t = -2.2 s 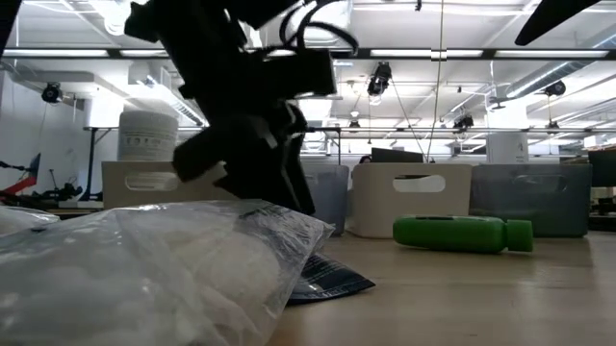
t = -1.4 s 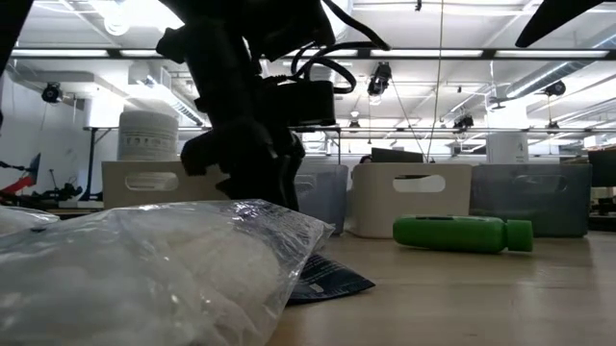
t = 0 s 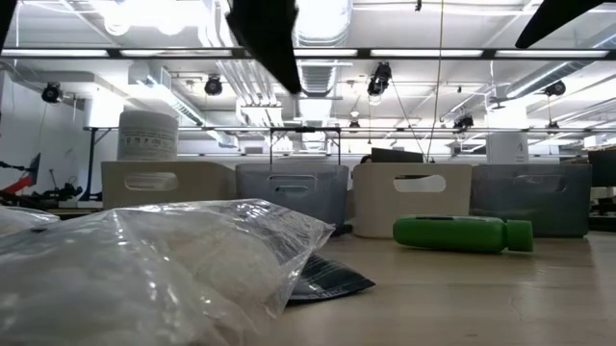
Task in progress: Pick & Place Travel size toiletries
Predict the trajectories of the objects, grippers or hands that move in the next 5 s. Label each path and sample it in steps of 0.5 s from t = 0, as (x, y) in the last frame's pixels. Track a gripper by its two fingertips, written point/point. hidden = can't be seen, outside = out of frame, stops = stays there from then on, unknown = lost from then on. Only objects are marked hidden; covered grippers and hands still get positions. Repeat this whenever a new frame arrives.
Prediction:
black razor: (316, 230) (310, 232) (310, 232) (310, 232) (310, 232) (310, 232) (310, 232) (300, 193) (291, 155) (281, 117) hidden
robot's left gripper: (295, 91)/(295, 91) (320, 92)/(319, 85) (316, 172)/(305, 177) (301, 188)/(323, 179) (302, 223)/(330, 218) (296, 219)/(339, 206) (301, 241)/(335, 238) (302, 247)/(316, 248) (298, 249)/(302, 249) (281, 117)/(284, 115) (203, 126)/(206, 125)
robot's right gripper: (472, 2)/(518, 47) (474, 6)/(520, 49) (488, 11)/(534, 52) (483, 14)/(530, 54) (488, 24)/(533, 61) (488, 25)/(533, 62) (487, 24)/(533, 61) (488, 23)/(533, 61) (488, 24)/(533, 62) (488, 23)/(533, 61) (482, 23)/(529, 61)

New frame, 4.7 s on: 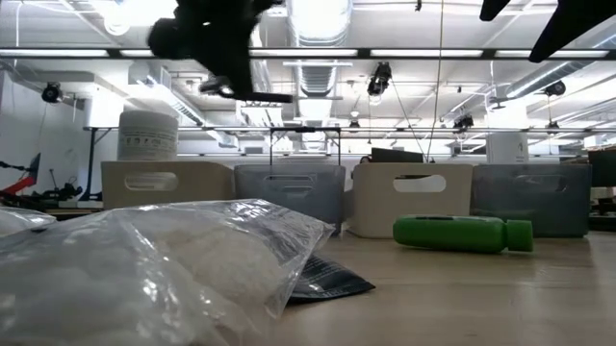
robot's left gripper: (243, 97)/(245, 96) (199, 153)/(202, 152) (191, 176)/(205, 171) (193, 155)/(217, 139) (184, 73)/(188, 36) (131, 56)/(113, 4) (127, 49)/outside (113, 80)/(85, 34) (147, 68)/(121, 28) (173, 68)/(156, 39) (219, 55)/(206, 20)
robot's right gripper: (486, 24)/(532, 61) (482, 23)/(529, 61) (481, 23)/(530, 61) (479, 23)/(531, 61) (477, 3)/(535, 55) (525, 51)/(558, 100) (497, 51)/(541, 103) (502, 62)/(537, 110) (532, 113)/(561, 149) (483, 169)/(495, 189) (471, 164)/(507, 189)

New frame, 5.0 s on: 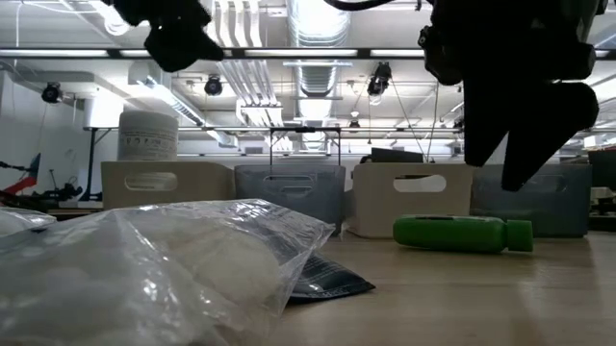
green bottle: (462, 235) (462, 235) (462, 235) (462, 235) (462, 235) (460, 235) (458, 235) (458, 235) (461, 233) (461, 160) (485, 106)
robot's left gripper: (219, 55)/(206, 20) (180, 86)/(159, 57) (180, 86)/(158, 57) (198, 70)/(183, 35) (243, 43)/(245, 3) (240, 50)/(243, 11) (225, 97)/(227, 70) (219, 104)/(220, 76) (211, 103)/(213, 68) (213, 99)/(216, 63) (214, 98)/(217, 61)
robot's right gripper: (471, 164)/(507, 189) (487, 202)/(487, 204) (486, 245)/(487, 234) (485, 225)/(504, 227) (472, 215)/(493, 218) (436, 239)/(457, 249) (440, 254)/(443, 248) (437, 254)/(446, 248) (454, 258)/(458, 254) (447, 138)/(456, 152) (470, 105)/(492, 111)

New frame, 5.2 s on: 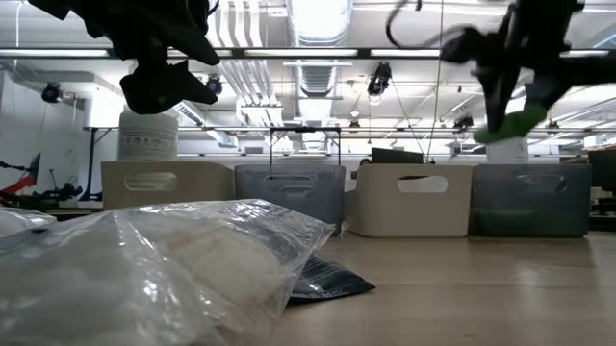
green bottle: (510, 126) (508, 217) (510, 222) stops
black tube: hidden hidden hidden hidden hidden hidden hidden hidden hidden (240, 59) (260, 96)
dark tube with white print: (284, 279) (284, 279) (284, 279) (284, 279) (284, 279) (284, 279) (293, 276) (298, 275) (303, 273) (308, 271) (308, 271)
clear bag of cotton balls: (144, 279) (144, 279) (144, 279) (144, 279) (144, 279) (144, 279) (179, 279) (194, 279) stops
robot's left gripper: (214, 98)/(217, 61) (214, 98)/(217, 61) (214, 98)/(216, 62) (214, 99)/(216, 62) (190, 96)/(163, 54) (186, 164)/(111, 157) (197, 244)/(118, 254) (192, 264)/(126, 275) (198, 158)/(166, 153) (222, 63)/(230, 47) (245, 87)/(259, 72)
robot's right gripper: (493, 132)/(516, 136) (486, 172)/(519, 175) (445, 124)/(488, 138) (409, 89)/(454, 112) (450, 84)/(501, 122) (489, 68)/(548, 115) (505, 91)/(550, 130) (507, 96)/(543, 134) (482, 90)/(515, 126) (412, 61)/(461, 91) (396, 46)/(447, 79)

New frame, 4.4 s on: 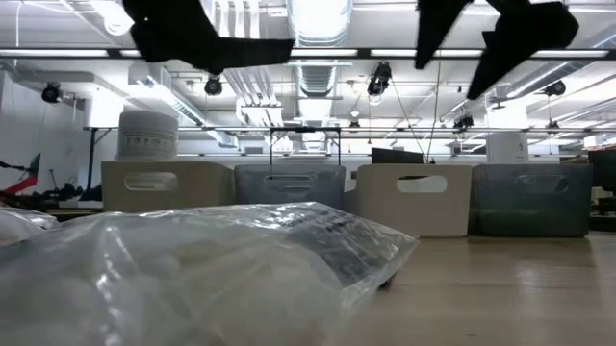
black tube: (236, 52) (256, 88) (276, 125) (282, 158) (292, 176) (299, 181) hidden hidden hidden hidden hidden
dark tube with white print: (308, 271) (308, 271) (308, 271) (308, 271) (308, 271) (308, 271) (308, 271) (308, 271) (308, 271) (308, 271) (306, 254)
robot's left gripper: (221, 69)/(225, 55) (238, 73)/(251, 57) (273, 132)/(286, 119) (282, 174)/(297, 161) (285, 180)/(301, 167) (292, 166)/(317, 143) (254, 71)/(242, 30) (263, 165)/(215, 152) (288, 222)/(239, 236) (267, 256)/(220, 270) (265, 233)/(249, 236)
robot's right gripper: (424, 72)/(472, 100) (397, 46)/(447, 78) (397, 46)/(448, 79) (398, 47)/(450, 79) (403, 50)/(454, 81) (407, 54)/(458, 82) (413, 44)/(459, 85) (435, 41)/(480, 86) (457, 38)/(502, 84) (458, 42)/(502, 86) (453, 43)/(498, 86)

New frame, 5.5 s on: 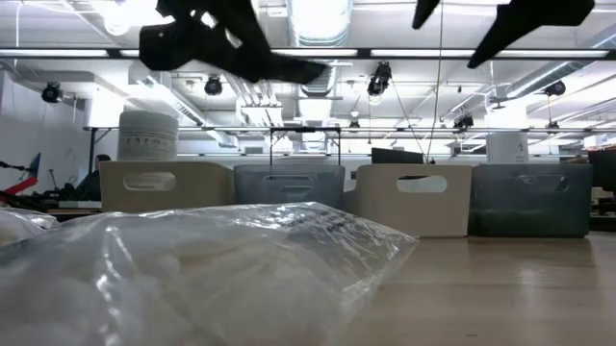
dark tube with white print: (274, 66) (296, 131) (299, 159) hidden hidden hidden hidden hidden hidden hidden hidden
clear bag of cotton balls: (192, 281) (192, 281) (192, 281) (192, 281) (192, 281) (192, 281) (192, 281) (188, 280) (169, 273) (135, 248) hidden
robot's left gripper: (259, 81)/(273, 65) (289, 136)/(304, 126) (292, 161)/(310, 150) (288, 166)/(315, 152) (202, 95)/(168, 71) (141, 101)/(83, 73) (108, 87)/(53, 44) (111, 78)/(59, 34) (111, 78)/(60, 34) (116, 66)/(67, 17) outside
robot's right gripper: (419, 32)/(470, 68) (409, 10)/(455, 48) (412, 12)/(457, 49) (413, 15)/(459, 51) (375, 13)/(441, 74) (254, 1)/(408, 139) (143, 80)/(327, 247) outside/(250, 324) outside (109, 125)/(113, 129) outside

